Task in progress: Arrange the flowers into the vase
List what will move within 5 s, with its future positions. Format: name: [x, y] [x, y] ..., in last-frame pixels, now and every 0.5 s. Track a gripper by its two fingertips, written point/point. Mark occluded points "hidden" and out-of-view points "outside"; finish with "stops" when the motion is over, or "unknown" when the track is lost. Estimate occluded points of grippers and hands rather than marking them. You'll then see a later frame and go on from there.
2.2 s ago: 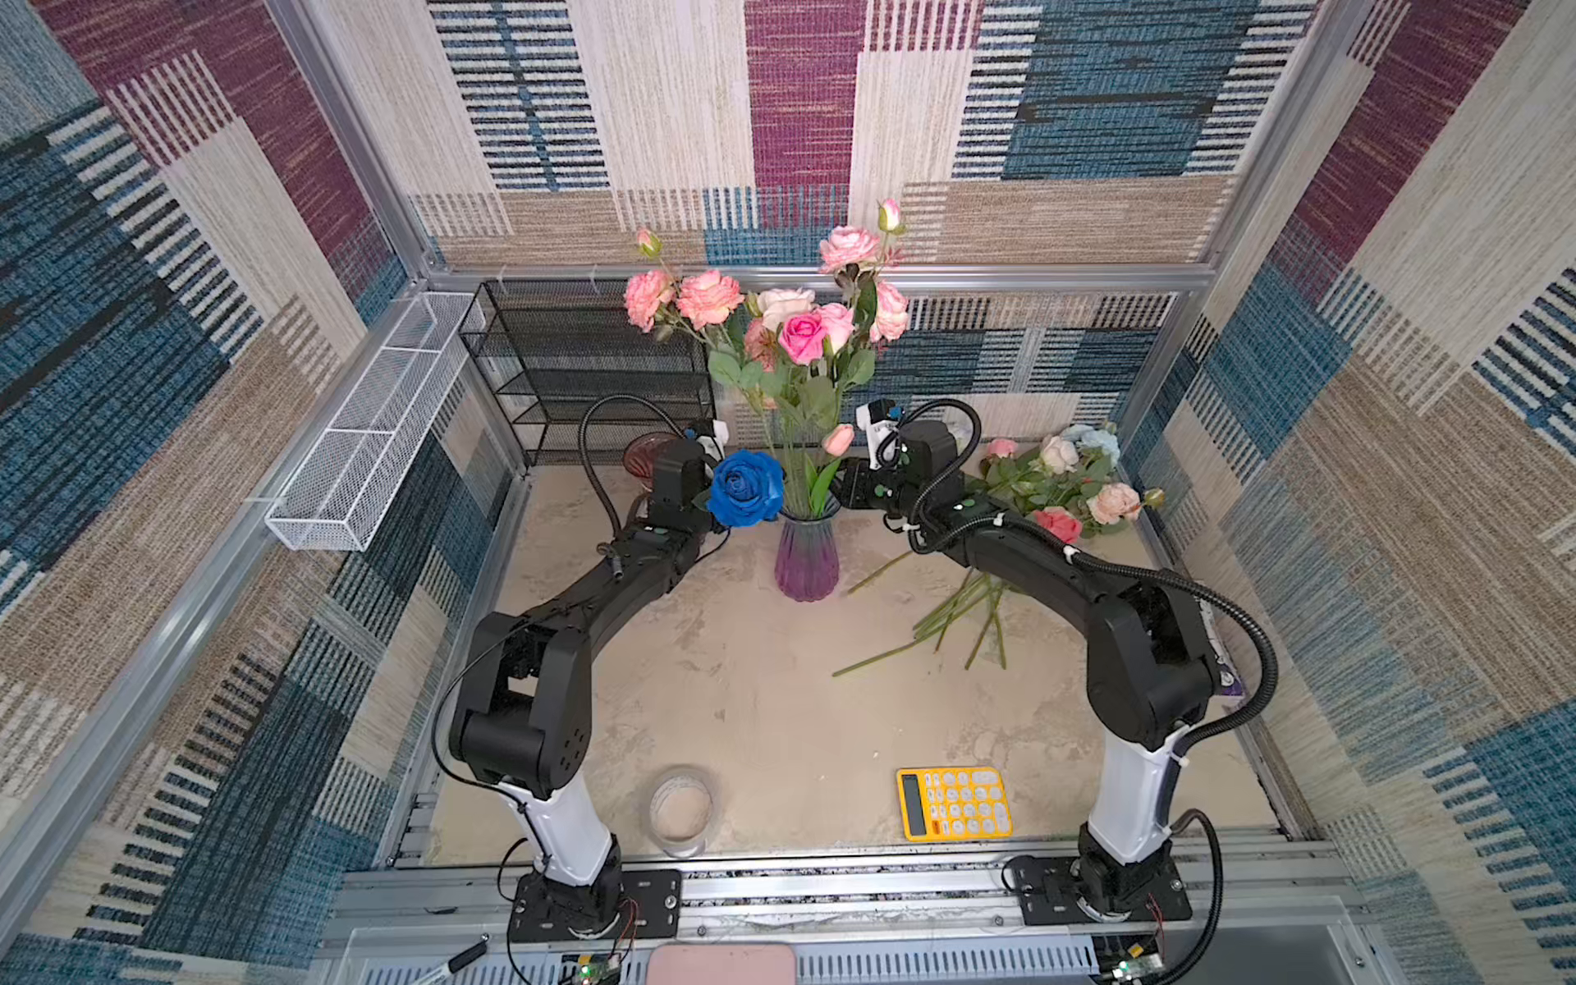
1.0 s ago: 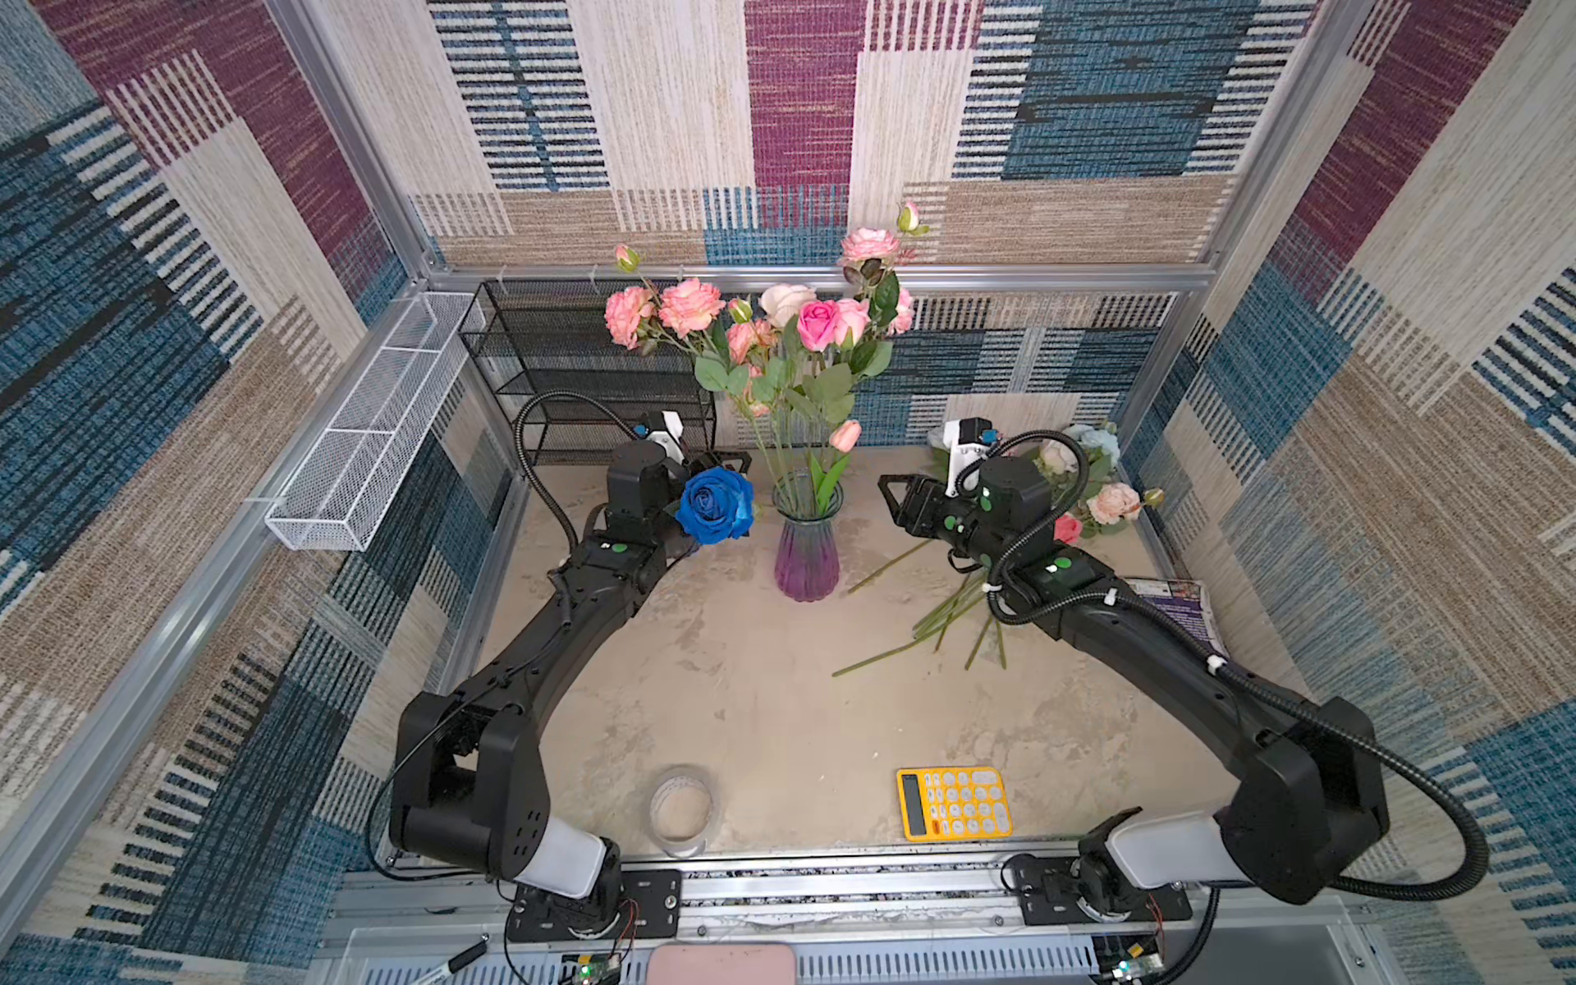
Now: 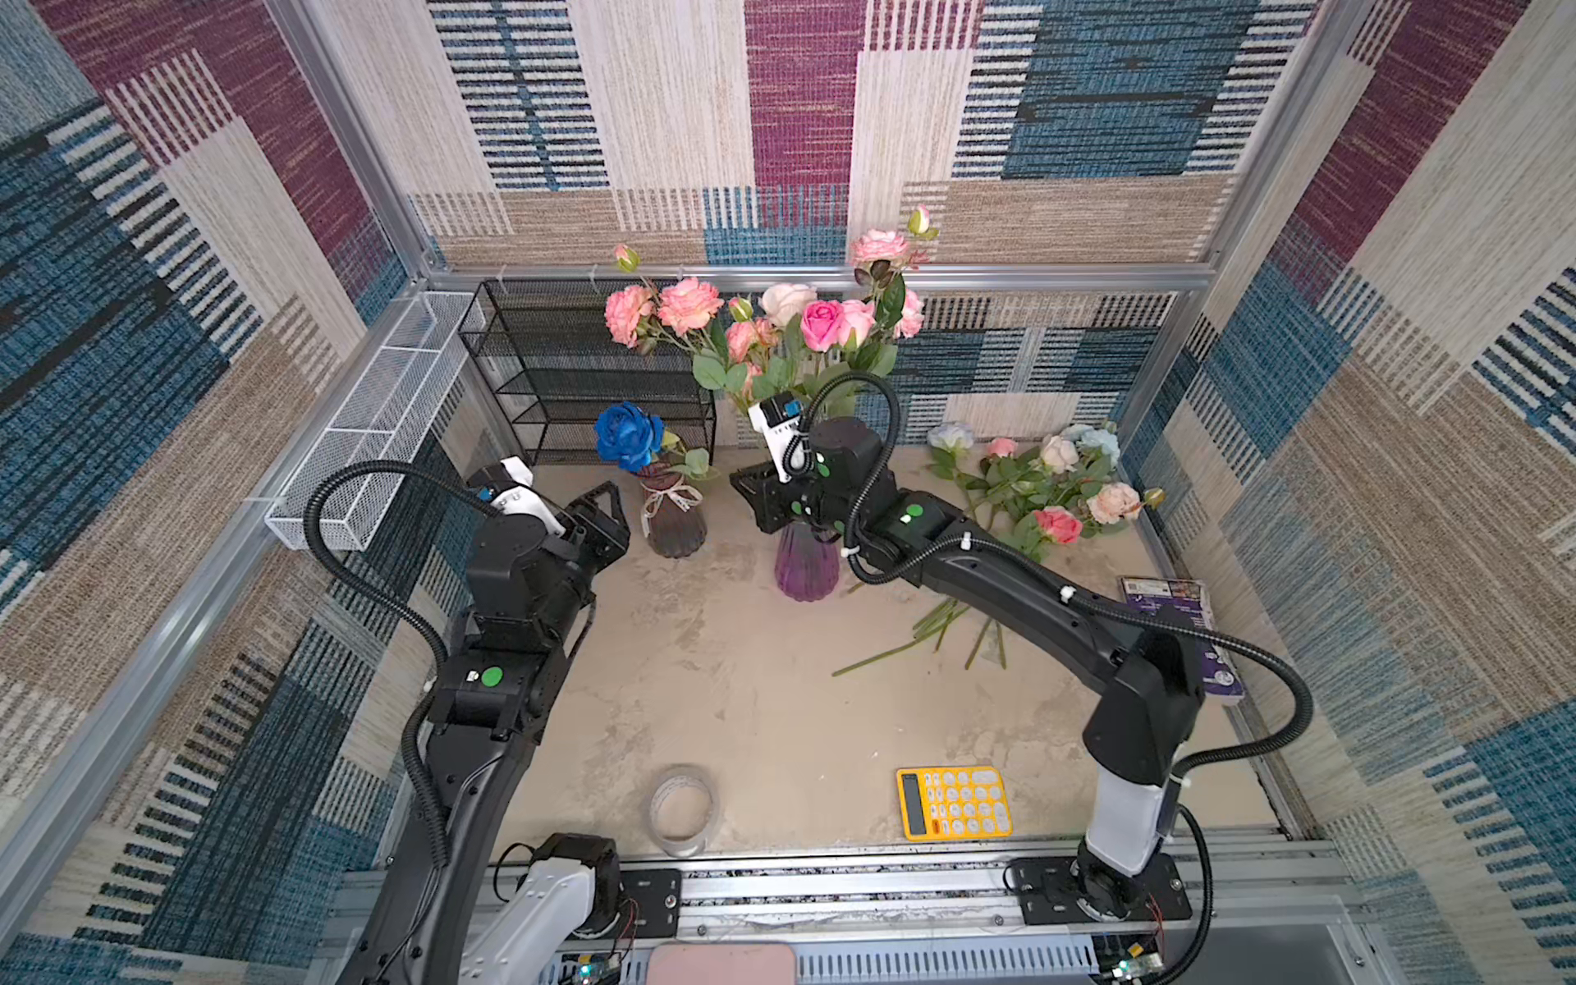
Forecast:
red glass vase with ribbon: [667, 500] [667, 500] [667, 500] [667, 500] [667, 500] [667, 500] [674, 512] [688, 595] [764, 653] [792, 654] [803, 655]
dark blue rose: [667, 458] [649, 446] [665, 421] stops
bouquet of pink roses: [788, 357] [819, 359] stops
robot's left gripper: [592, 503]/[614, 486] [593, 556]/[616, 540] [597, 560]/[619, 542] [596, 550]/[613, 528] [613, 492]/[633, 464] [631, 475]/[646, 458] [636, 493]/[639, 490] [639, 582]/[643, 579] [733, 627]/[738, 625] [775, 623]/[780, 622] [767, 588]/[804, 581]
robot's right gripper: [732, 478]/[739, 475] [711, 460]/[720, 457] [713, 461]/[731, 454] [744, 486]/[769, 474] [842, 521]/[865, 504] [892, 532]/[919, 517] [906, 533]/[936, 519] [919, 542]/[950, 529] [927, 554]/[959, 542] [924, 558]/[958, 547] [912, 584]/[951, 580]

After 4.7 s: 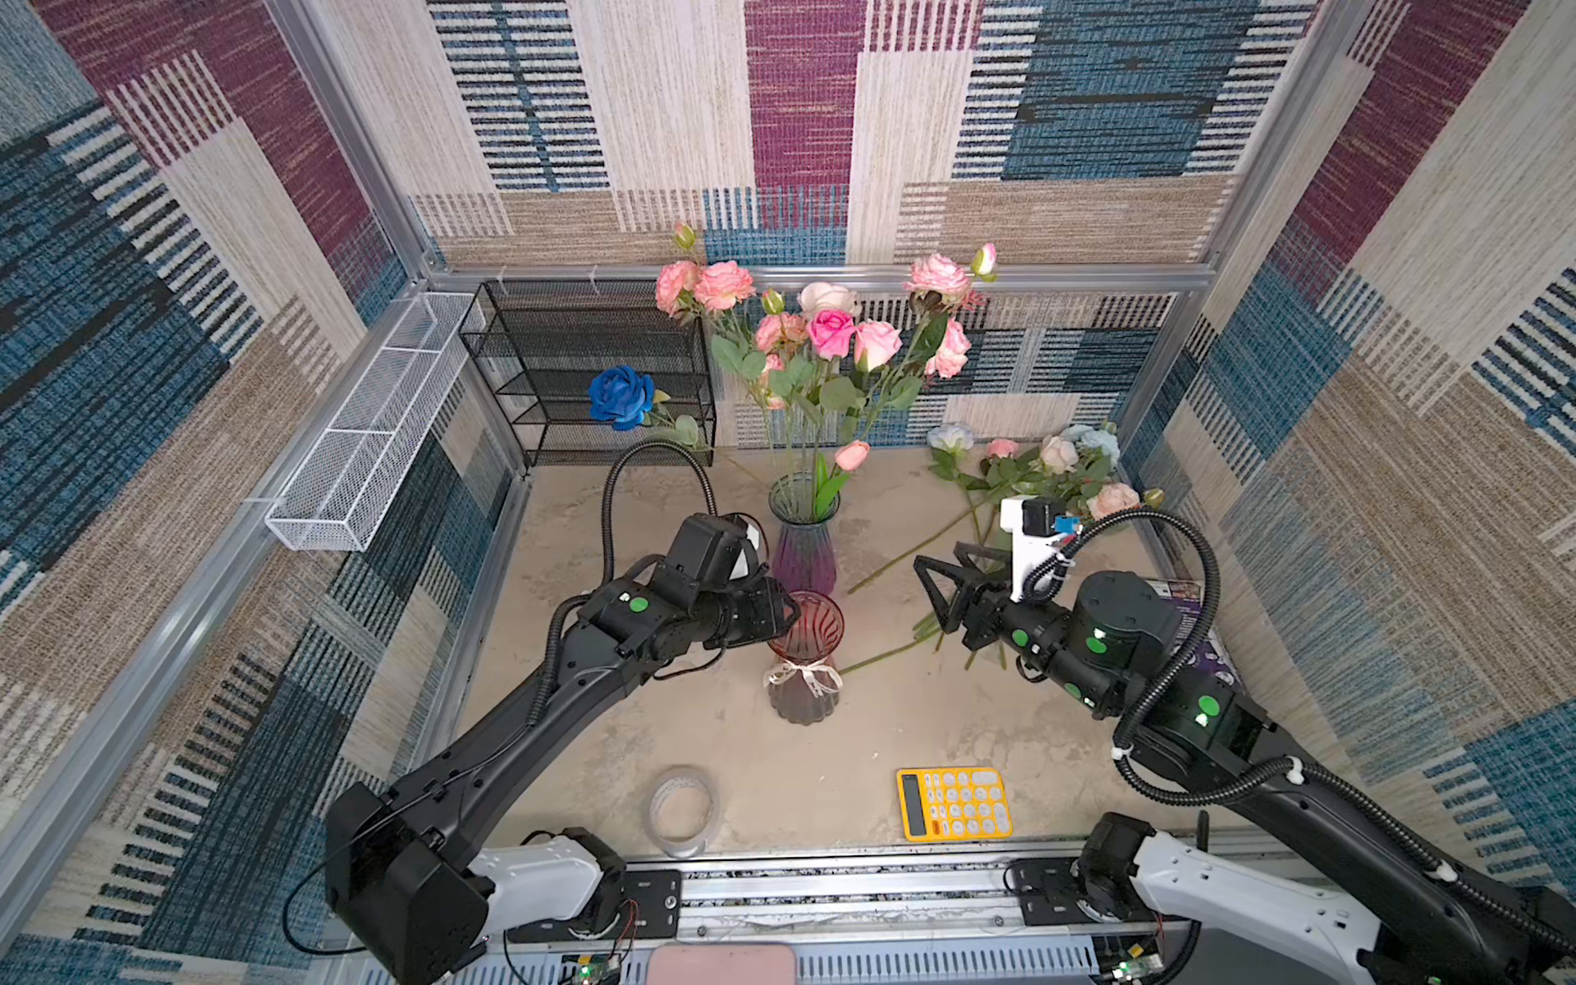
cream rose: [997, 500] [997, 500] [997, 500] [997, 502] [995, 509] [1014, 501] [1041, 474] [1021, 427] [922, 345] [878, 348] [835, 354]
robot's left gripper: [772, 617]/[799, 611] [753, 570]/[794, 565] [702, 621]/[755, 619] [698, 635]/[749, 634] [697, 635]/[749, 635] [697, 634]/[750, 633] [695, 635]/[748, 633] [683, 632]/[737, 629] stops
robot's right gripper: [916, 561]/[953, 549] [940, 601]/[976, 608] [969, 546]/[997, 561] [969, 489]/[988, 501] [979, 497]/[992, 506] [1000, 482]/[1003, 483] [1033, 485]/[1036, 486] [964, 453]/[967, 454] [804, 371]/[807, 369] [784, 383]/[787, 380] [798, 401]/[801, 398]

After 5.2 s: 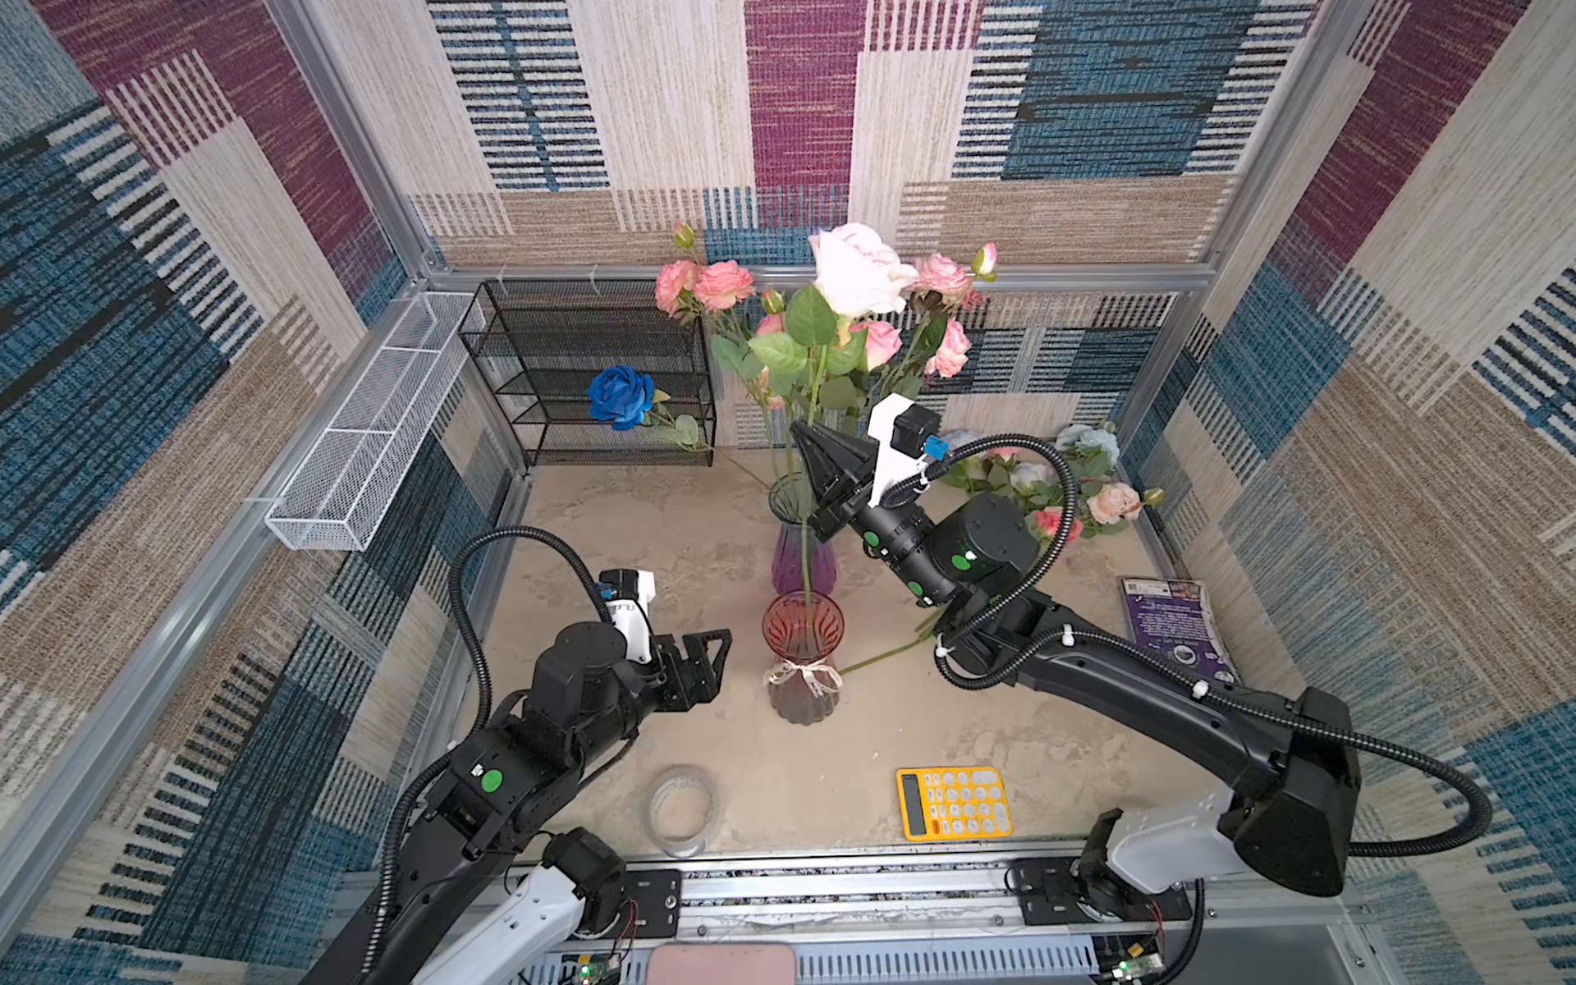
cream rose: [825, 379] [827, 503] [854, 506] [850, 500] [845, 495] stops
bluish white rose: [975, 527] [975, 527] [975, 527] [975, 527] [975, 527] [975, 527] [975, 525] [975, 522] [995, 484] [1015, 446] [1061, 424]
coral red rose: [985, 586] [985, 586] [985, 586] [985, 586] [985, 586] [985, 586] [985, 586] [985, 586] [1003, 607] [1021, 629] [1024, 633]
robot's right gripper: [794, 426]/[797, 424] [780, 509]/[805, 493] [805, 547]/[833, 530] [834, 596]/[859, 574] [897, 615]/[921, 614] [959, 554]/[974, 561] [975, 517]/[987, 521] [981, 522]/[988, 524] [980, 518]/[982, 519] [1004, 468]/[1006, 468] [1041, 439]/[1044, 440]

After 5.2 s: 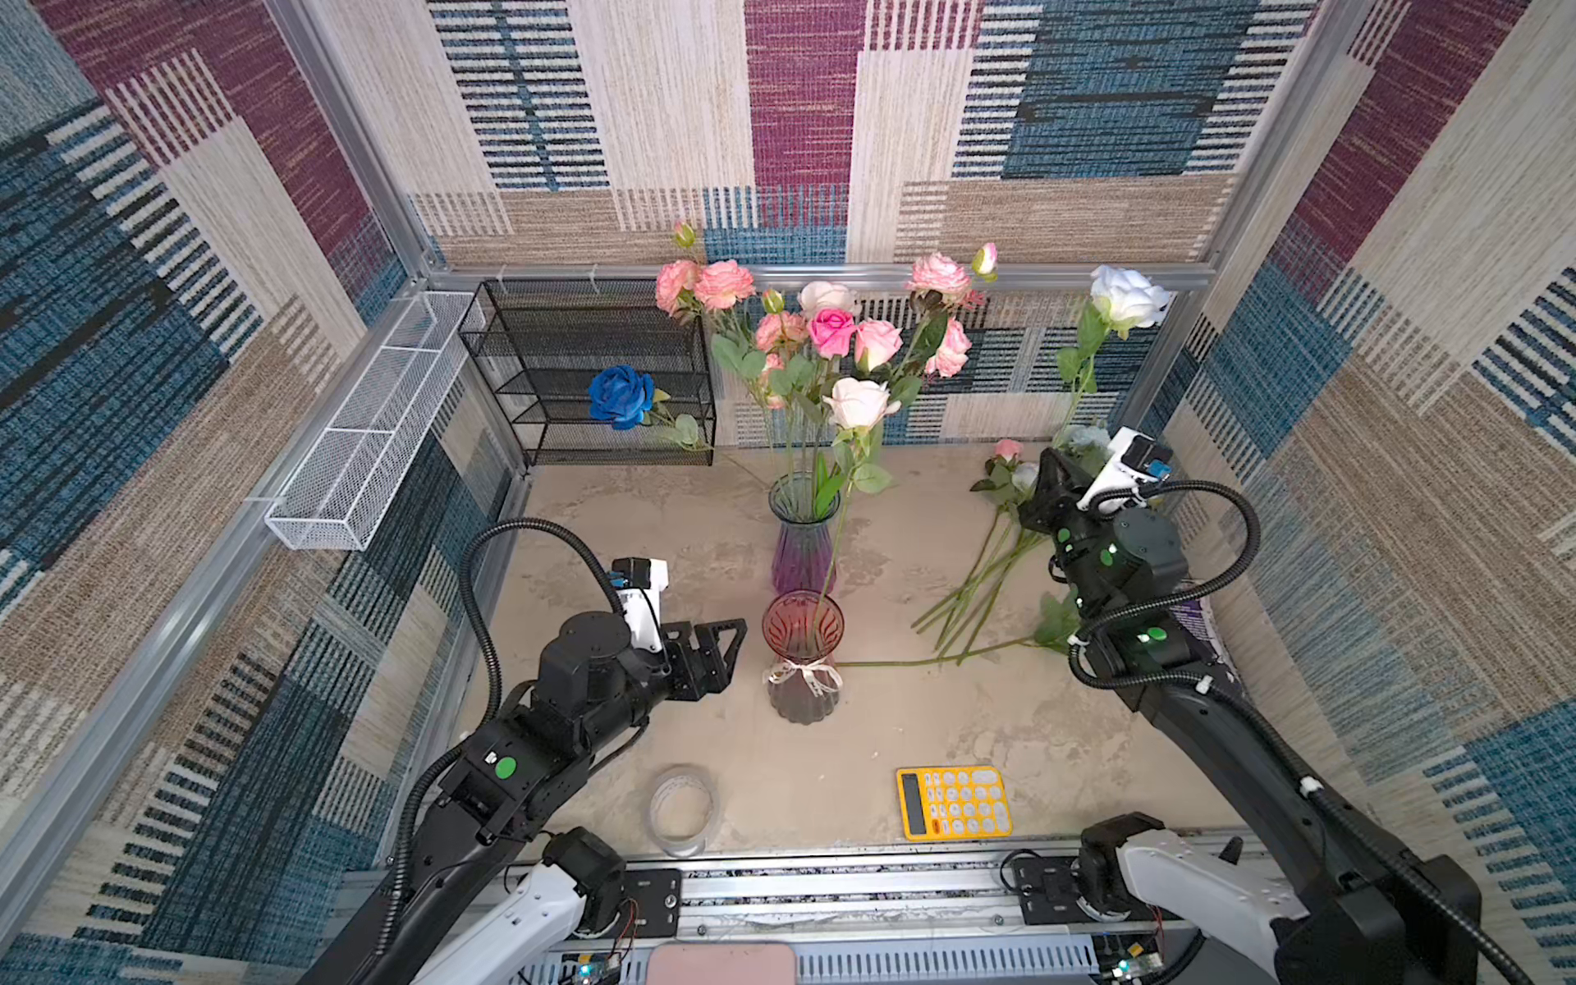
bluish white rose: [1079, 419] [1011, 442] [889, 403] [789, 357] [757, 415] [738, 491] stops
robot's right gripper: [1047, 452]/[1049, 453] [1022, 496]/[1024, 496] [891, 481]/[892, 479] [793, 426]/[795, 423] [782, 492]/[785, 490] [811, 543]/[832, 523] [896, 572]/[923, 578] [999, 564]/[1016, 578] [989, 523]/[1003, 533] [991, 529]/[994, 531] [979, 501]/[980, 502]

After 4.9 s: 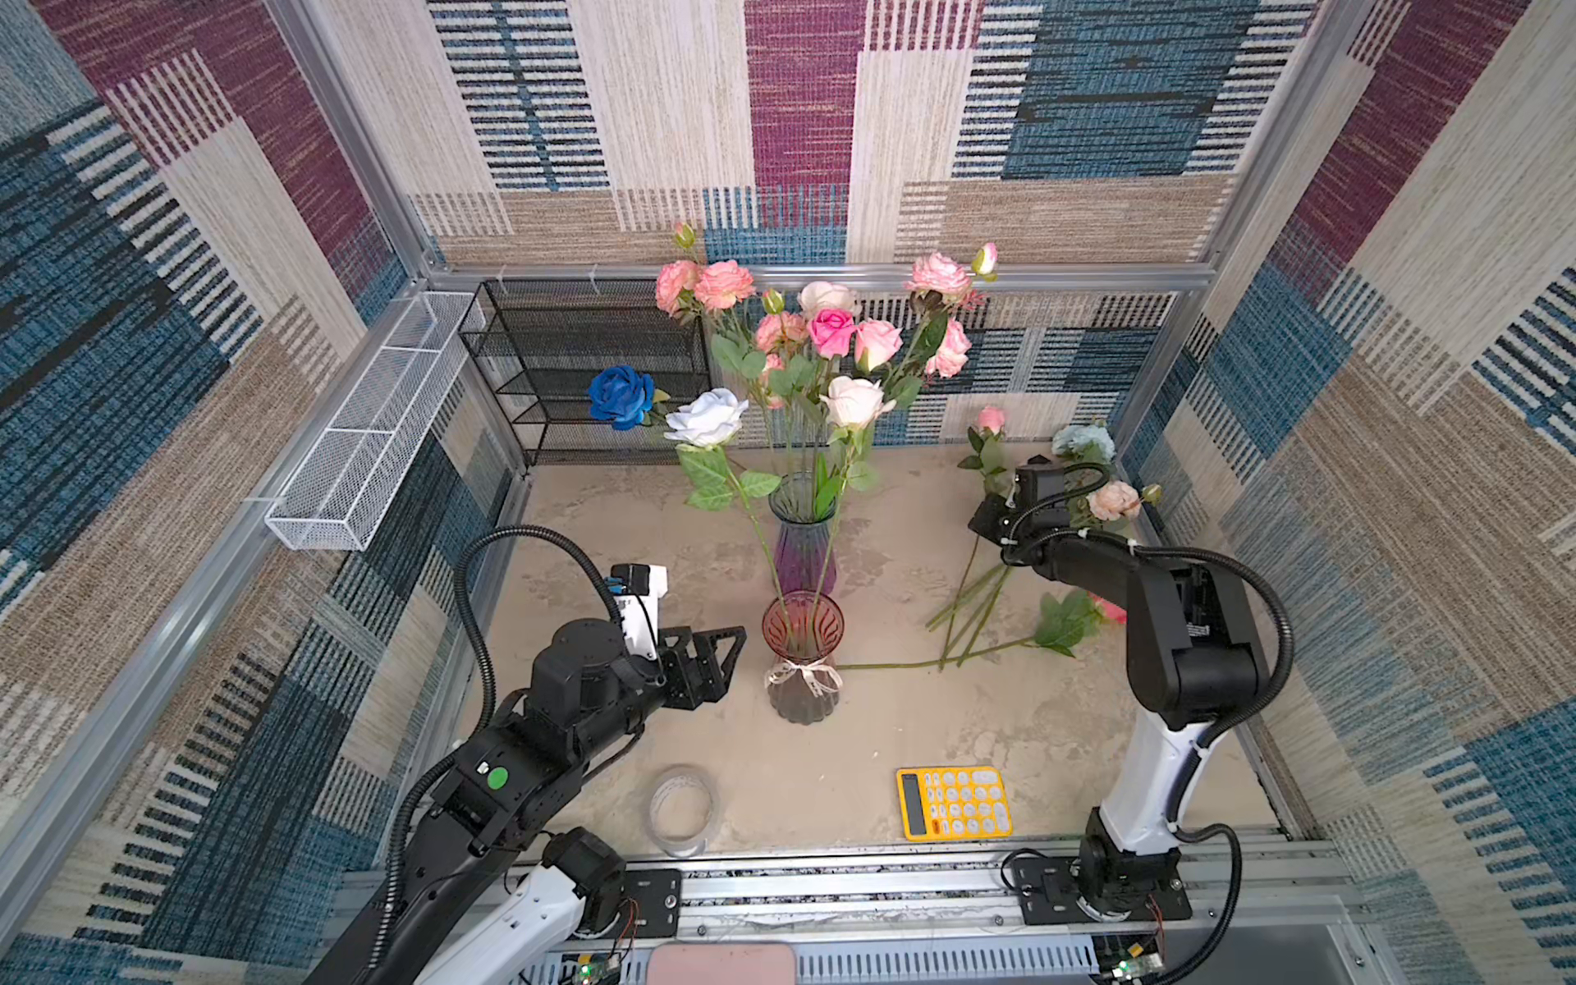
light pink rose: [978, 510] [999, 437] [1030, 437] [979, 416] [827, 426] [787, 429] [734, 409] [759, 389] [810, 507] stops
robot's left gripper: [691, 632]/[743, 633] [691, 625]/[742, 627] [687, 613]/[739, 617] [756, 574]/[793, 601] [816, 564]/[829, 594] [826, 581]/[827, 582] [784, 553]/[785, 554] [785, 500]/[787, 502] [761, 532]/[797, 551] [722, 553]/[763, 572] [707, 591]/[748, 605]
robot's right gripper: [980, 514]/[982, 515] [1001, 431]/[1003, 432] [1032, 475]/[1034, 475] [959, 479]/[960, 478] [825, 501]/[826, 500] [803, 502]/[804, 501] [880, 531]/[895, 511] [923, 536]/[939, 516] [919, 539]/[942, 521] [946, 544]/[969, 551] [1005, 556]/[1023, 568]

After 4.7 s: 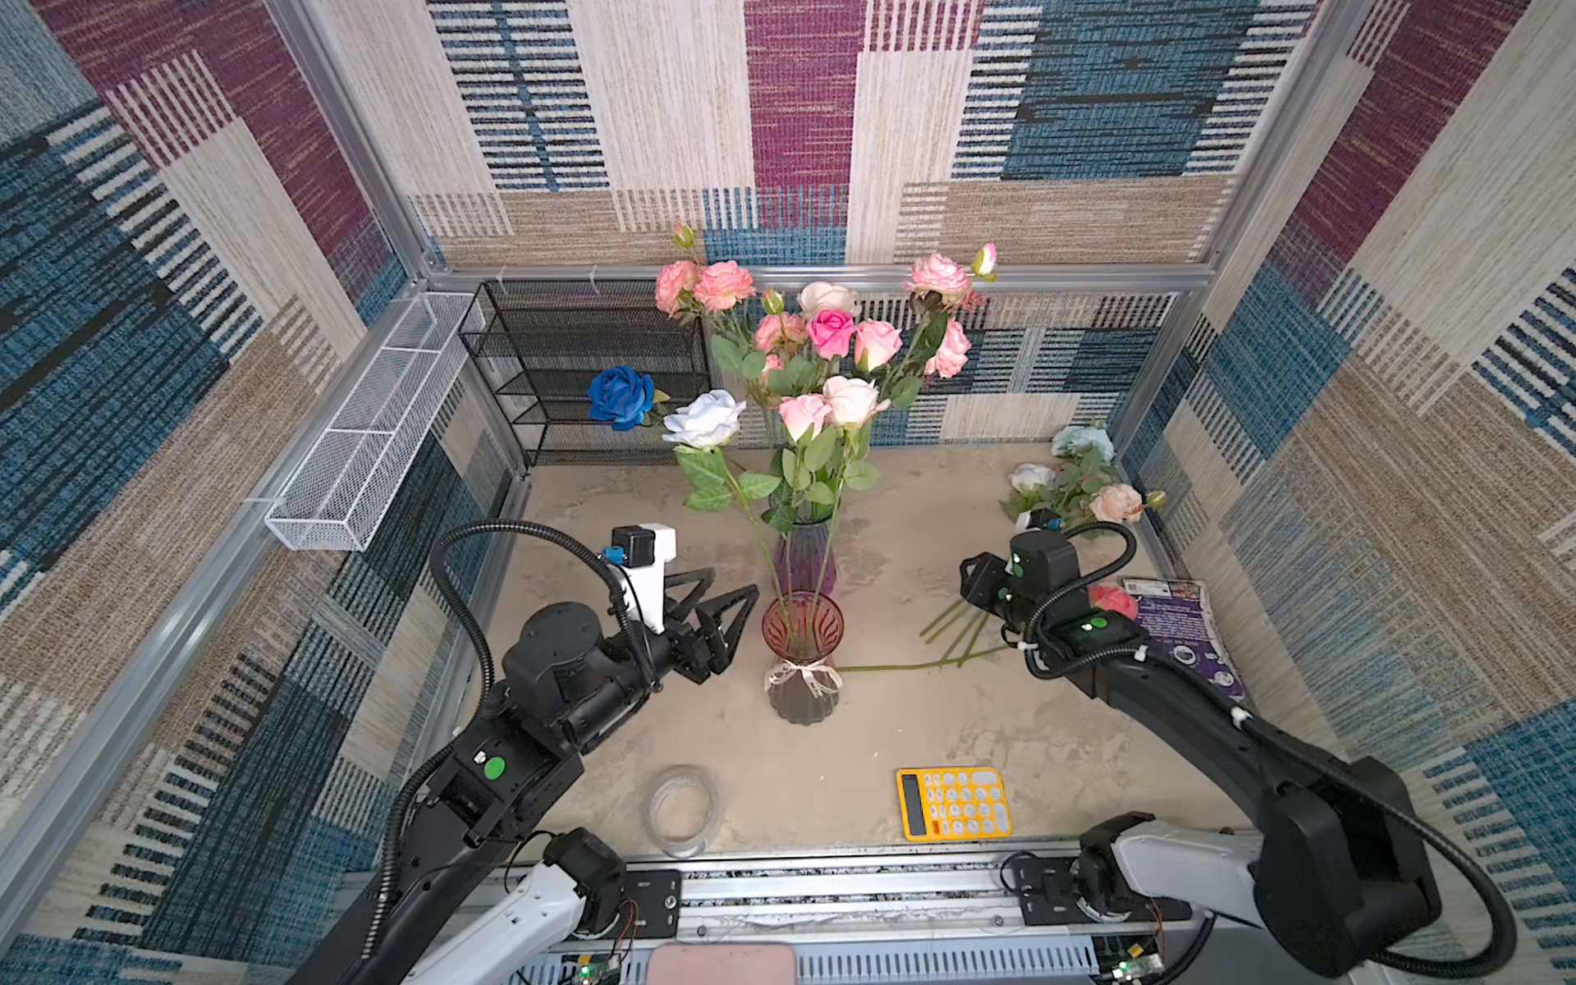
light blue flower spray: [1044, 500] [1042, 502] [1040, 504] [1047, 486] [1062, 438] [1038, 363] [954, 329] [801, 356] [774, 359] [787, 345] [808, 402]
robot's left gripper: [714, 573]/[756, 590] [707, 598]/[748, 612] [706, 601]/[747, 615] [705, 600]/[747, 613] [709, 591]/[750, 608] [735, 586]/[770, 615] [800, 549]/[821, 587] [838, 501]/[848, 533] [821, 502]/[822, 505] [795, 444]/[798, 447] [800, 500]/[811, 509]
robot's right gripper: [963, 564]/[986, 576] [1019, 550]/[1033, 560] [1029, 541]/[1039, 547] [1038, 536]/[1040, 538] [1036, 496]/[1039, 498] [1017, 491]/[1019, 492] [954, 509]/[955, 507] [836, 568]/[837, 565] [837, 577]/[847, 544] [900, 565]/[914, 533] [911, 568]/[927, 537]

